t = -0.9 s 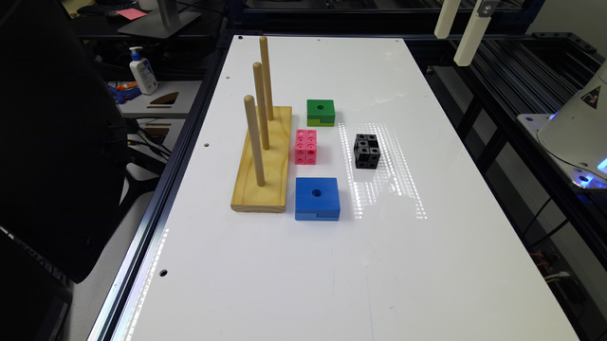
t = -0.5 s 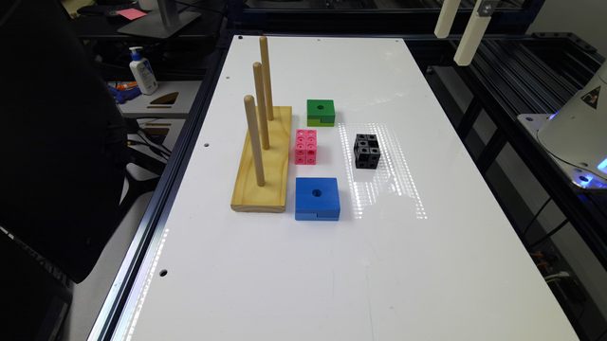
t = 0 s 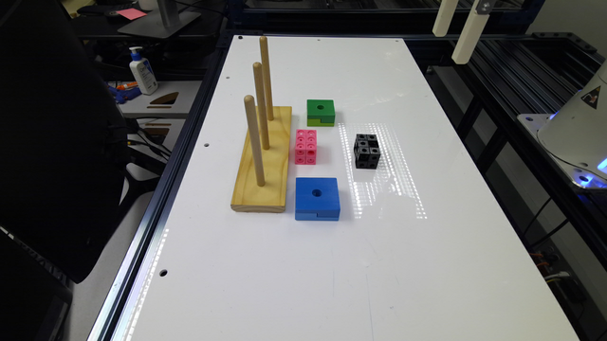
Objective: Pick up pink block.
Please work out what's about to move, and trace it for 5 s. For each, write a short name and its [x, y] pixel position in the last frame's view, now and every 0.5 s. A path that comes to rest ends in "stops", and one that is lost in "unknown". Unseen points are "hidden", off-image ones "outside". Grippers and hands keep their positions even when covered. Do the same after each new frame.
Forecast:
gripper: [444, 44] [430, 43] [404, 45] [399, 46] [388, 43] [354, 47] [338, 50] [332, 78] [325, 76] [322, 91] [313, 111]

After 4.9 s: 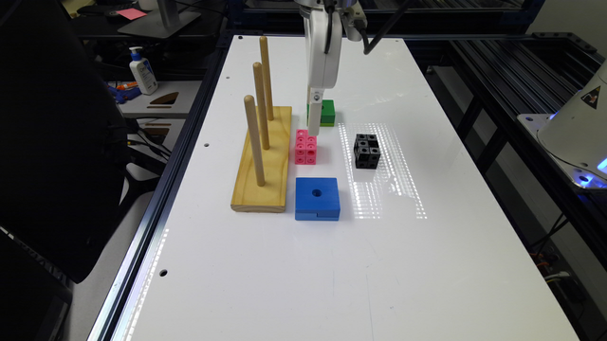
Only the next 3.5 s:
pink block: [305, 147] [305, 147] [305, 147] [305, 147] [306, 147] [306, 147] [306, 142] [307, 123]
gripper: [314, 111] [314, 128] [314, 137] [303, 141] [301, 149] [301, 149] [301, 144] [301, 126]

